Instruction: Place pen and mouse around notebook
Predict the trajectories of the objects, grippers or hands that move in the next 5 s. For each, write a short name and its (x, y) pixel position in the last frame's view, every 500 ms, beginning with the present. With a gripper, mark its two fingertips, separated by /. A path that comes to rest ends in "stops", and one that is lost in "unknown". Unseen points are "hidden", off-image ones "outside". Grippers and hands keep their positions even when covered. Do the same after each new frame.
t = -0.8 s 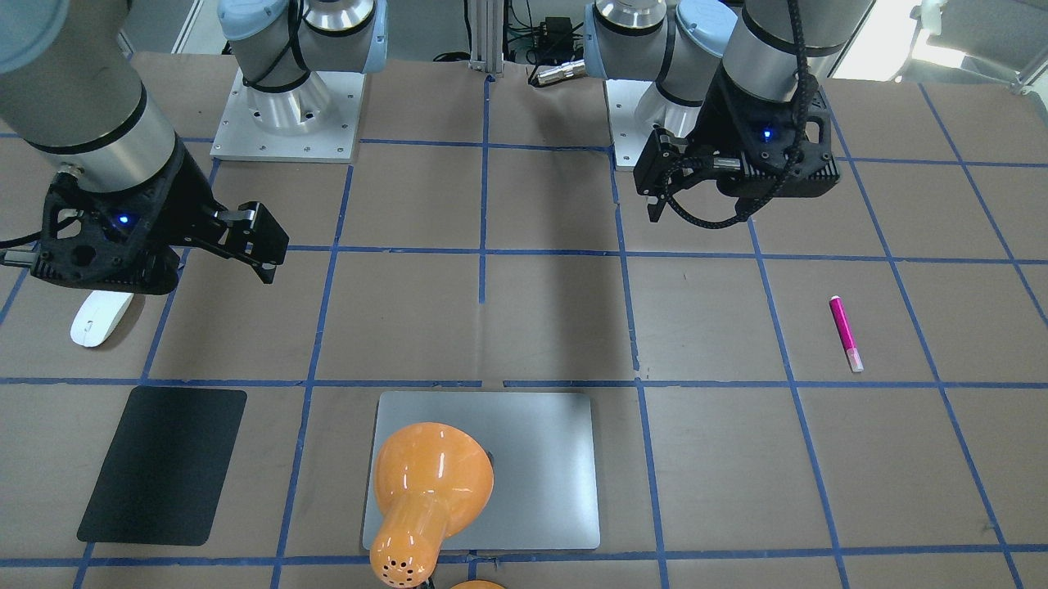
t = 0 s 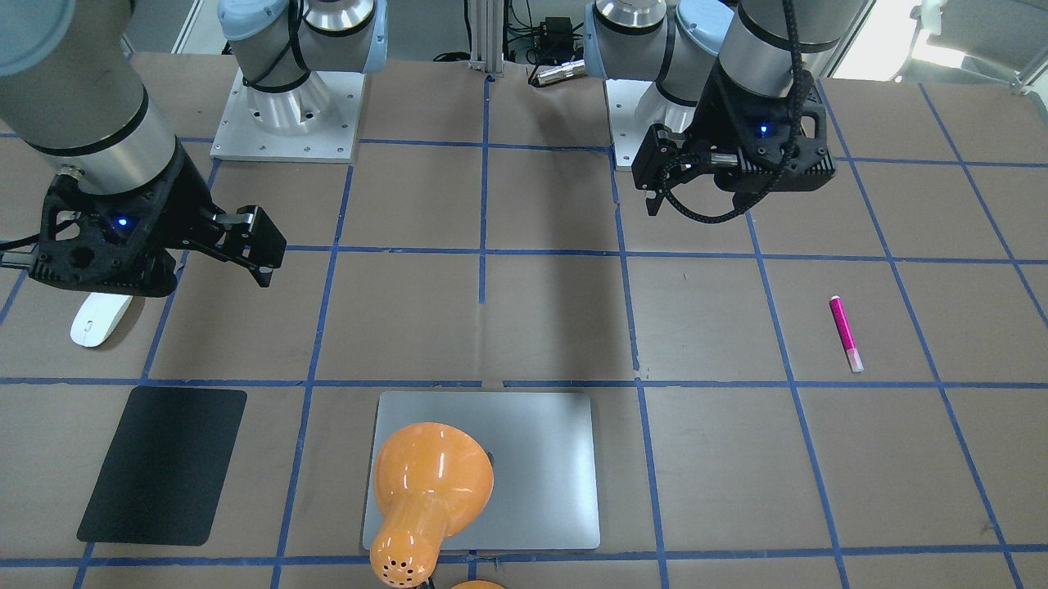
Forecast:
pink pen: (845, 334) (845, 334) (845, 334) (845, 334) (845, 334) (844, 333) (839, 331) (790, 330) (679, 328) (597, 323) (544, 314)
robot's left gripper: (734, 210)/(655, 211) (790, 206)/(717, 213) (885, 265)/(818, 263) (890, 314)/(833, 307) (866, 329)/(816, 323) (849, 334)/(829, 331) (847, 332)/(838, 332) (802, 330)/(794, 334) (683, 329)/(677, 336) (572, 310)/(568, 318) (513, 301)/(511, 309)
robot's right gripper: (265, 278)/(176, 271) (262, 279)/(172, 271) (261, 280)/(172, 274) (259, 287)/(169, 280) (244, 295)/(155, 287) (101, 327)/(25, 308) (66, 330)/outside (111, 307)/(53, 293) (129, 297)/(74, 286) (129, 304)/(75, 292) (127, 312)/(75, 301)

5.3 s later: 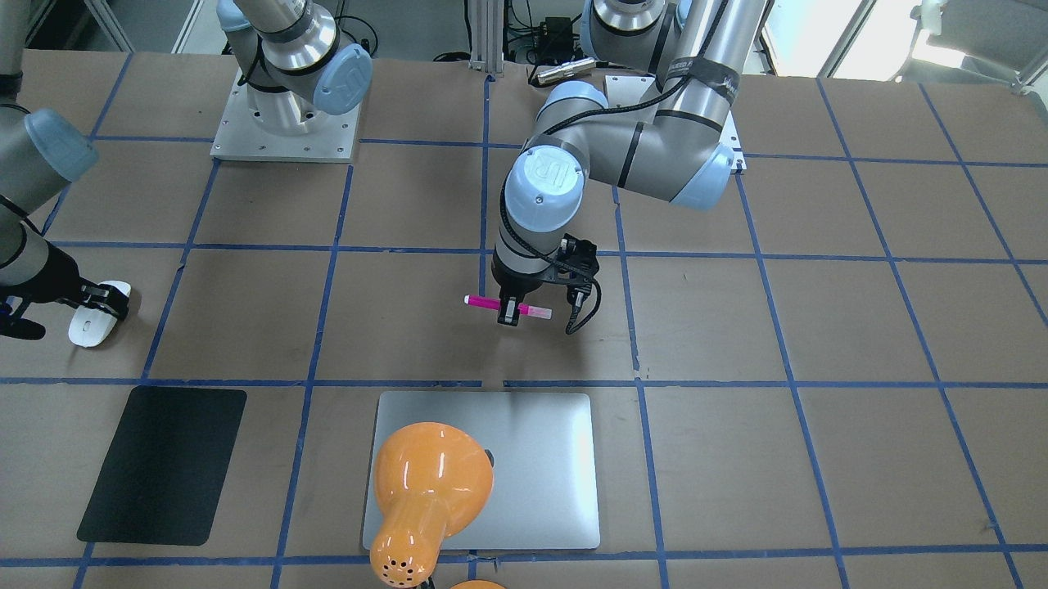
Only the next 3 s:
pink pen: (508, 308) (495, 312) (483, 316) stops
white computer mouse: (100, 314) (101, 387) (104, 453) (134, 457) (164, 460) (175, 461) (175, 461)
robot's left gripper: (488, 309)/(487, 317) (486, 308)/(483, 324) (508, 290)/(473, 330) (631, 250)/(565, 268) (738, 233)/(665, 232) (757, 234)/(681, 232) (751, 223)/(676, 222)
robot's right gripper: (113, 316)/(77, 309) (64, 363)/(18, 359) (140, 448)/(92, 446) (184, 453)/(141, 450) (199, 454)/(133, 449) (222, 426)/(140, 427) (300, 302)/(212, 300)

